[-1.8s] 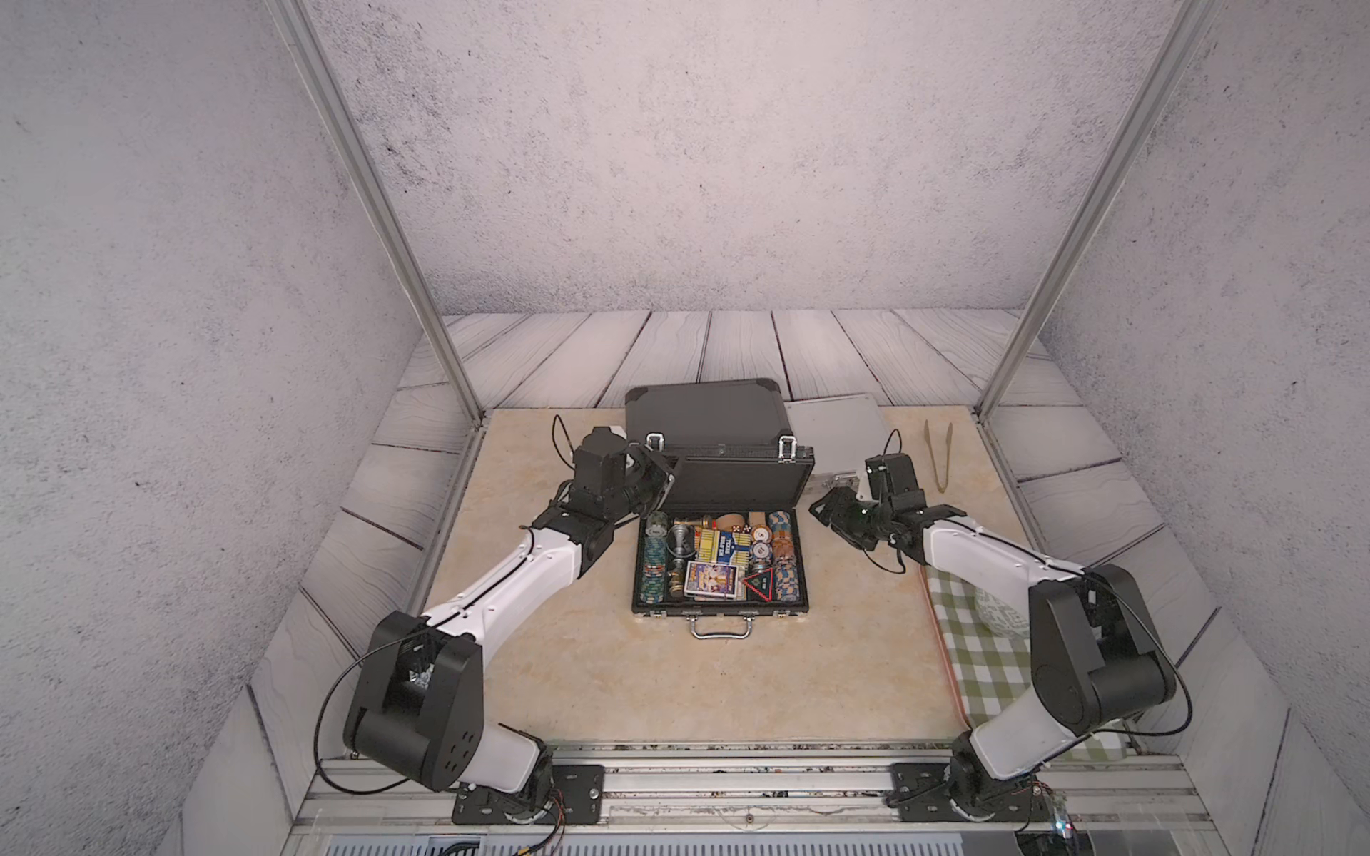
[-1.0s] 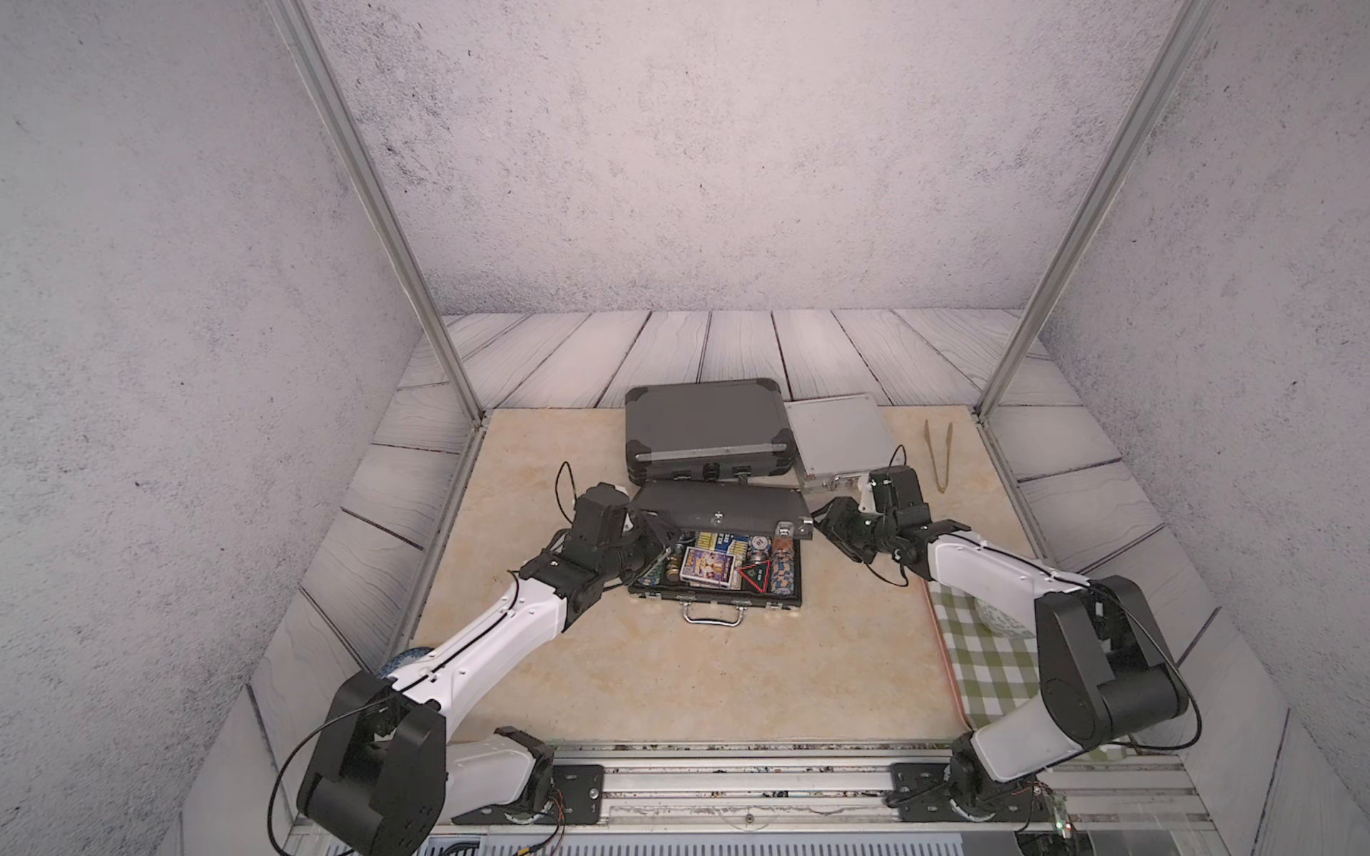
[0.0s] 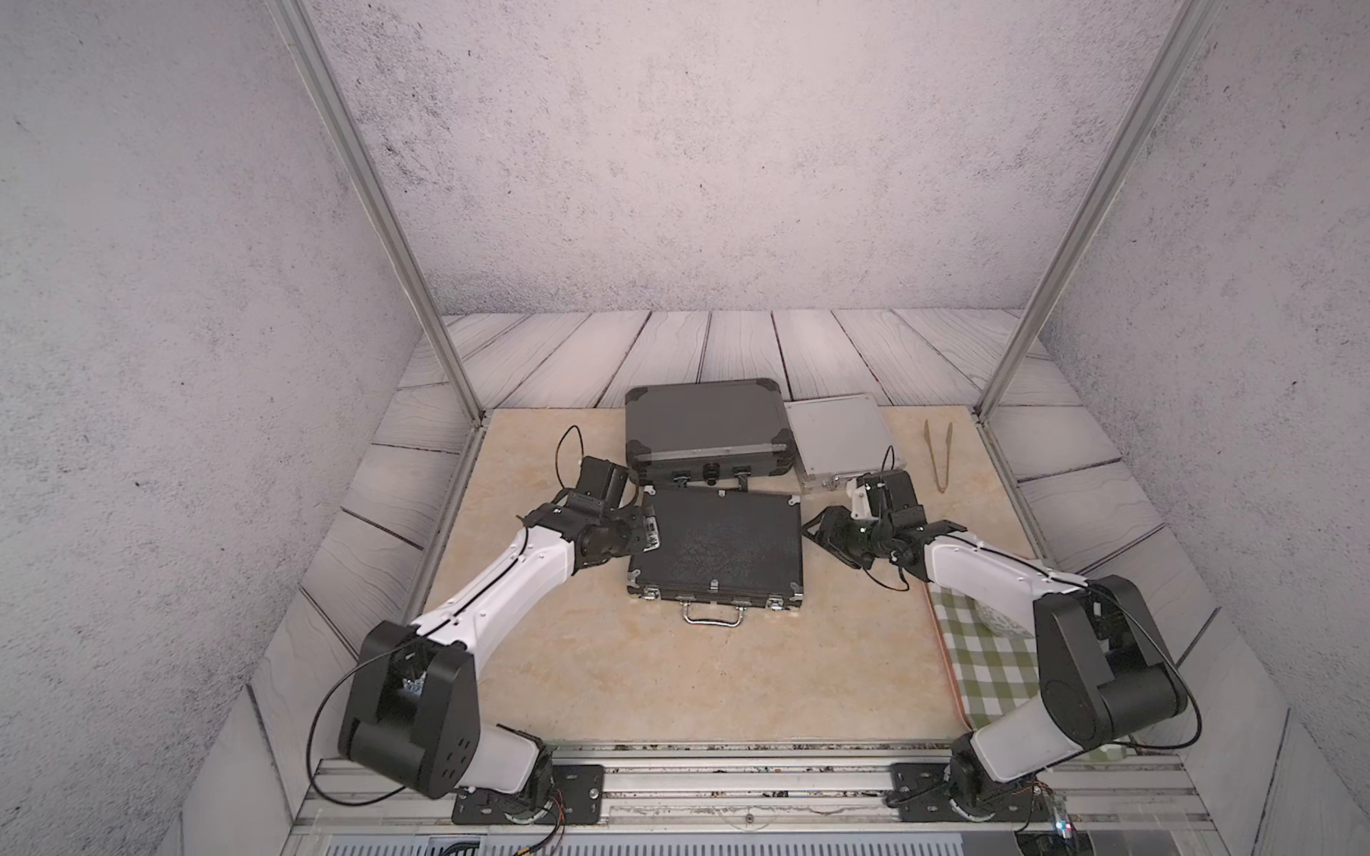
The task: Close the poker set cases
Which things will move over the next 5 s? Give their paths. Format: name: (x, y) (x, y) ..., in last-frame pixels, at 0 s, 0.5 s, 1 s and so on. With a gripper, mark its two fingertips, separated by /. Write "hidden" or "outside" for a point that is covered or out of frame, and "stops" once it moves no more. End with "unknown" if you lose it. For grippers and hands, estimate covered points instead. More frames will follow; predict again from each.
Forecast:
black poker case with silver handle: (717, 548) (719, 548) (746, 552) stops
robot's left gripper: (616, 542)/(656, 531) (635, 561)/(667, 551) (665, 577)/(696, 570) (653, 580)/(686, 572) (662, 576)/(682, 571) (662, 576)/(681, 571) (634, 579)/(656, 574) (666, 585)/(679, 585) (687, 607)/(693, 608) stops
robot's right gripper: (802, 529)/(820, 543) (796, 536)/(815, 548) (802, 534)/(824, 544) (797, 537)/(820, 545) (739, 527)/(746, 526) (698, 575)/(699, 575) (677, 577)/(677, 577) (682, 573)/(682, 573) (693, 569)/(693, 569) stops

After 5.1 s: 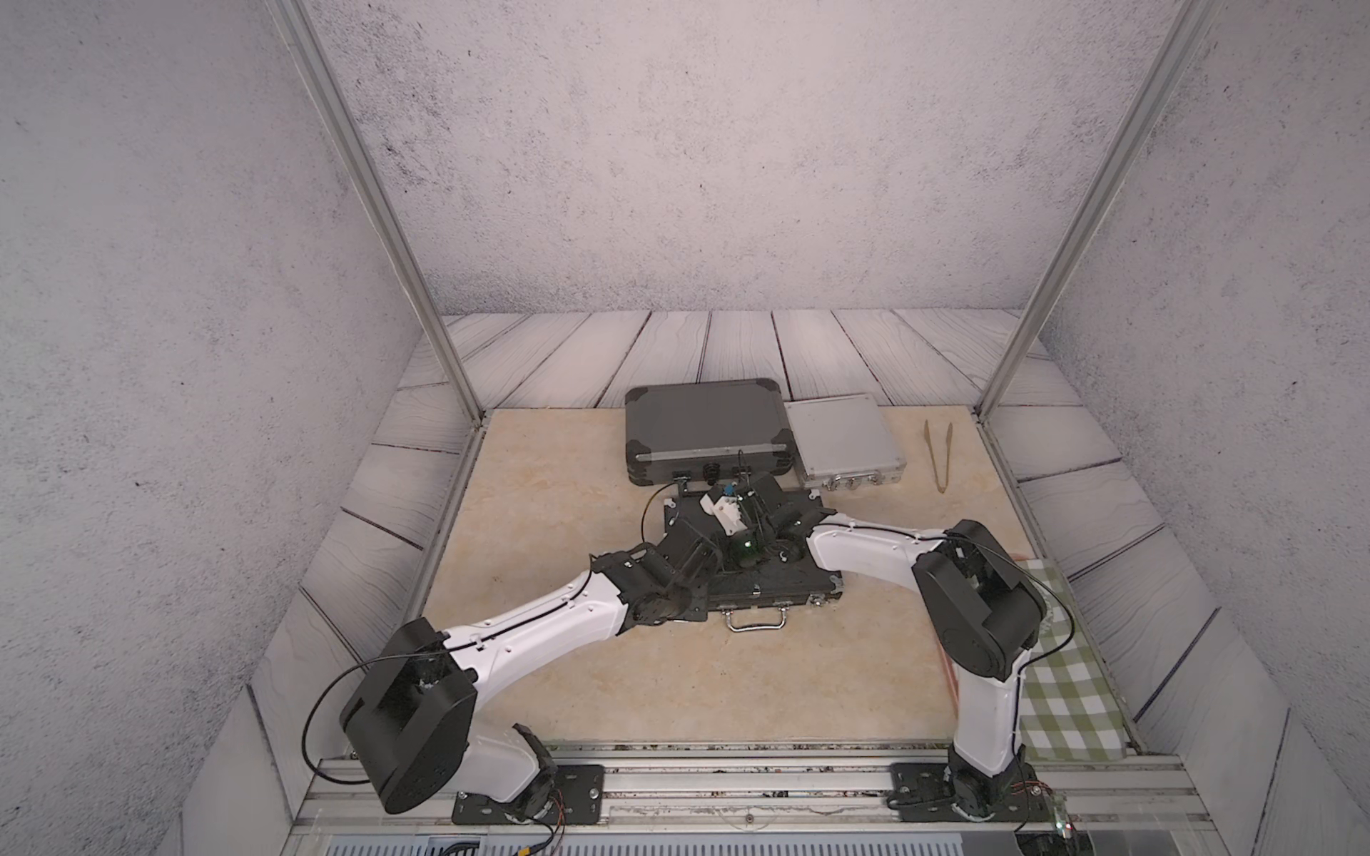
robot's left gripper: (690, 598)/(691, 599) (701, 613)/(701, 613) (695, 621)/(695, 621) (679, 618)/(694, 619) (667, 571)/(692, 595) (668, 574)/(682, 629) (686, 567)/(695, 617) (689, 566)/(695, 605) stops
robot's right gripper: (698, 565)/(698, 565) (698, 565)/(698, 565) (698, 565)/(698, 565) (698, 564)/(698, 564) (712, 559)/(712, 559) (722, 557)/(722, 557) stops

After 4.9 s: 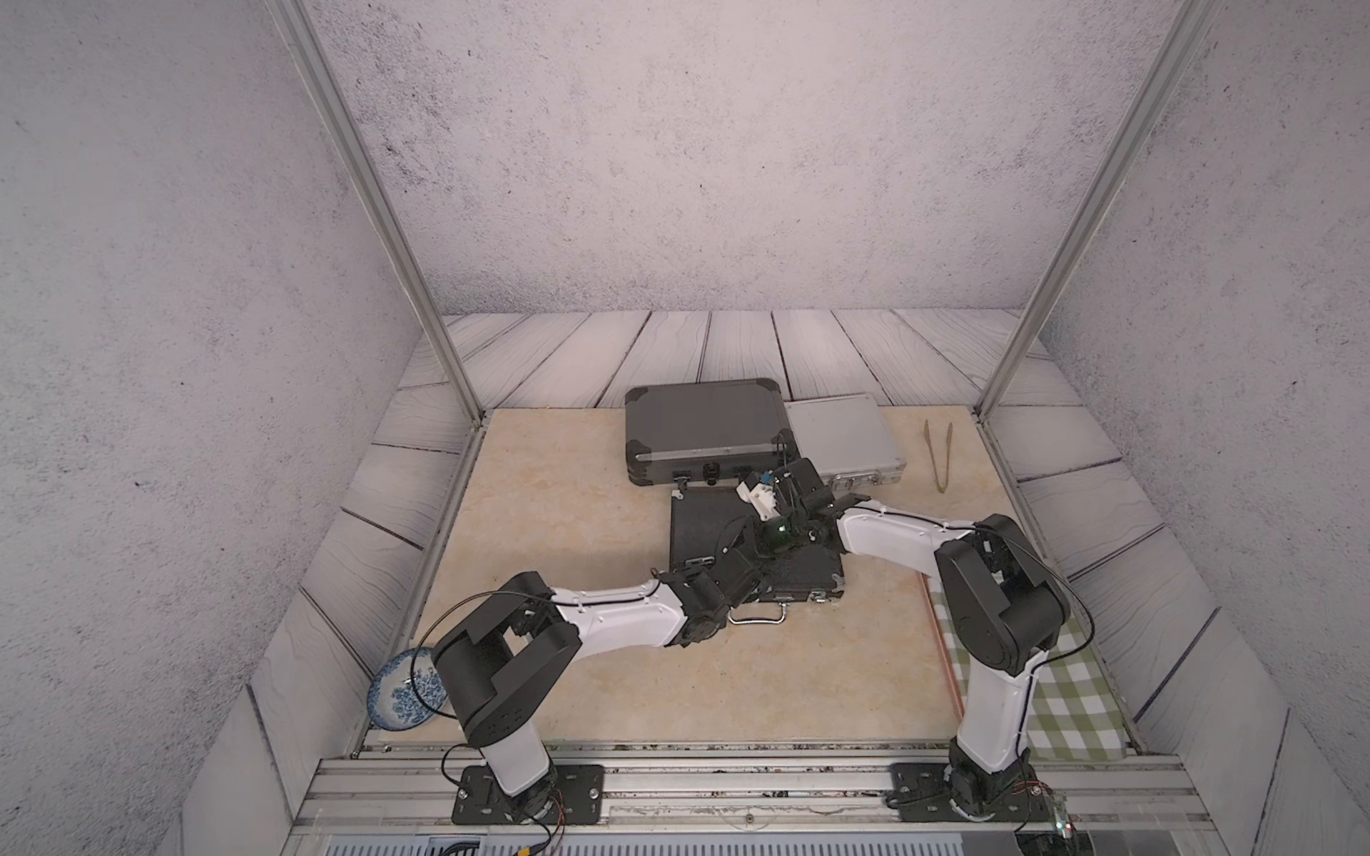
robot's left gripper: (694, 565)/(701, 600) (666, 552)/(678, 599) (667, 556)/(681, 602) (666, 560)/(682, 605) (667, 563)/(684, 607) (665, 564)/(681, 604) (664, 569)/(681, 613) (668, 566)/(684, 614) (677, 556)/(692, 607) (697, 557)/(709, 611) (701, 558)/(709, 609)

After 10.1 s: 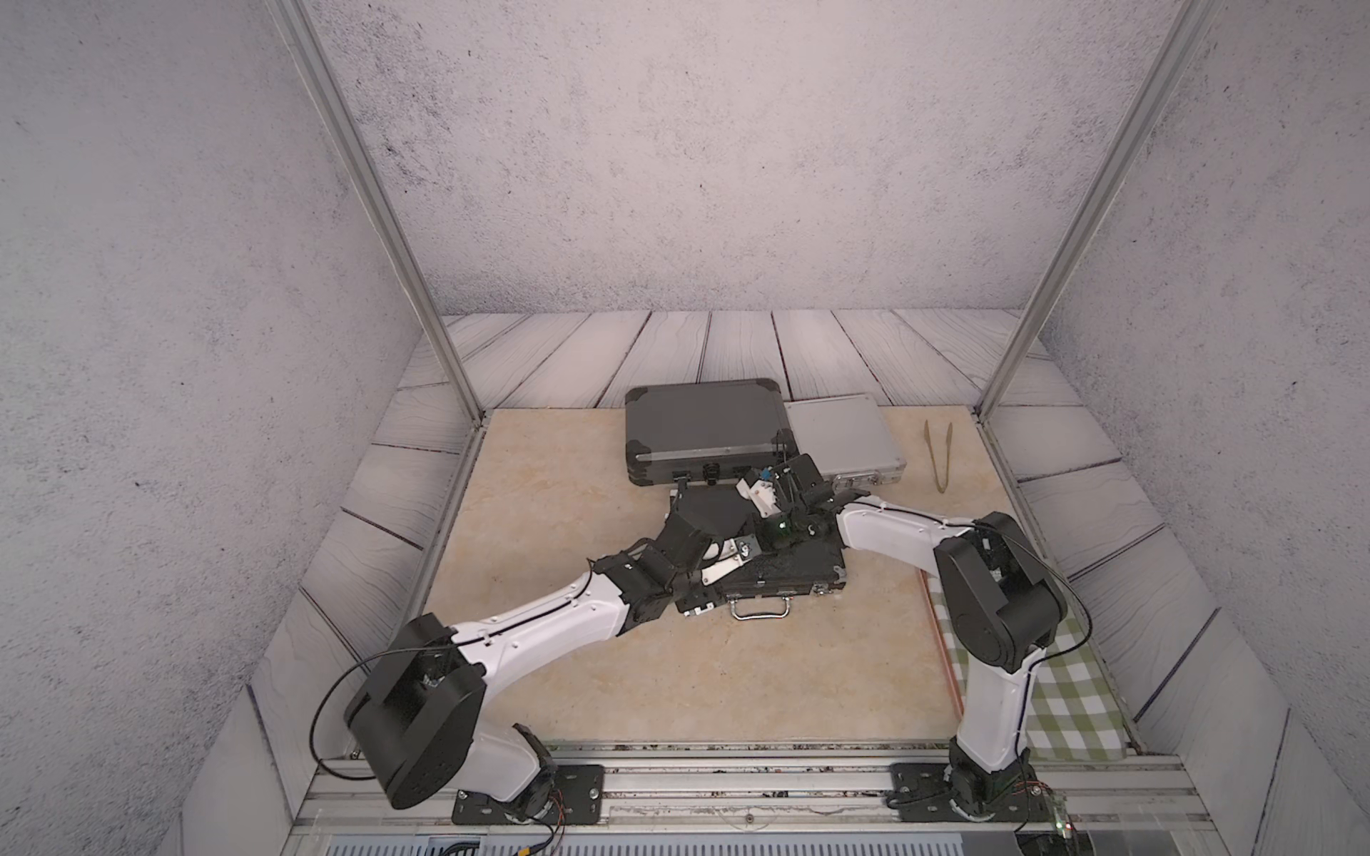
robot's left gripper: (699, 542)/(717, 584) (683, 528)/(700, 537) (687, 549)/(693, 551) (691, 551)/(697, 552) (693, 552)/(698, 553) (692, 553)/(696, 553) (693, 552)/(696, 553) (692, 553)/(696, 554) (674, 527)/(711, 534) (699, 483)/(733, 498) (712, 483)/(741, 499)
robot's right gripper: (729, 550)/(730, 550) (731, 553)/(732, 553) (776, 571)/(779, 571) (818, 602)/(821, 603) (824, 611)/(826, 612) (824, 590)/(825, 590) (822, 602)/(822, 602) (818, 604)/(829, 607) (815, 593)/(841, 610) stops

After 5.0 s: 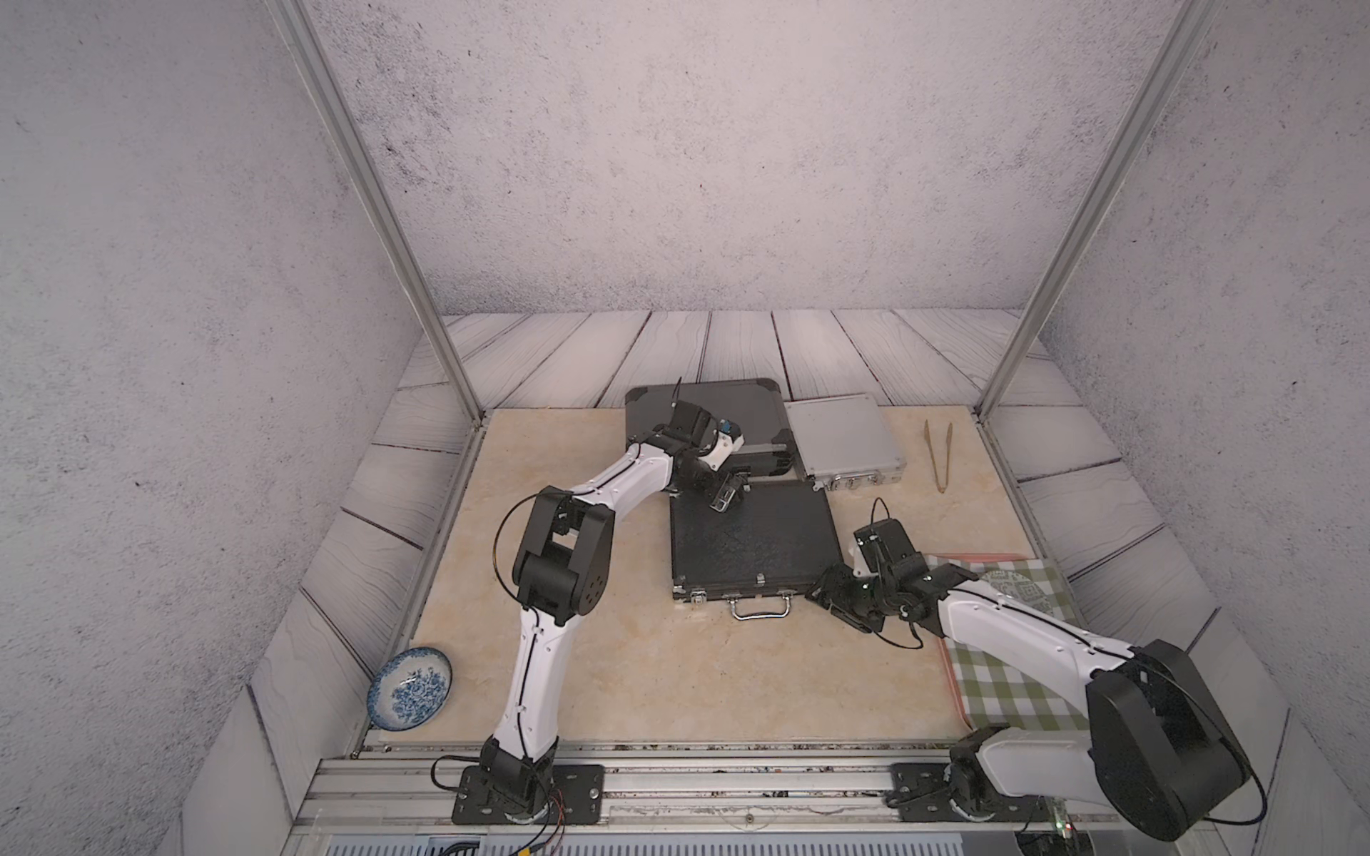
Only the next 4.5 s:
black poker case with silver handle: (756, 541) (756, 550) (753, 580) (737, 580) (726, 586) stops
robot's left gripper: (712, 483)/(741, 499) (716, 499)/(733, 511) (698, 543)/(716, 552) (680, 551)/(700, 557) (667, 563)/(687, 567) stops
robot's right gripper: (808, 593)/(831, 608) (807, 587)/(830, 602) (820, 585)/(849, 603) (799, 562)/(827, 576) (787, 555)/(816, 566) (789, 562)/(817, 577) (787, 558)/(817, 576) stops

